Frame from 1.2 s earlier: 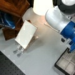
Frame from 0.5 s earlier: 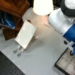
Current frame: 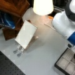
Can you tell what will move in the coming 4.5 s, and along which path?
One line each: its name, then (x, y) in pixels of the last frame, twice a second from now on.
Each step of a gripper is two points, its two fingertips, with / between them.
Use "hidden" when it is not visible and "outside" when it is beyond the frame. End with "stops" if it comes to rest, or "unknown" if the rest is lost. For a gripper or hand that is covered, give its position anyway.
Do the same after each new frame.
gripper: outside outside outside outside outside outside (63, 31)/(73, 29) (53, 27)/(64, 27) (47, 24)/(57, 27) (43, 24)/(53, 28)

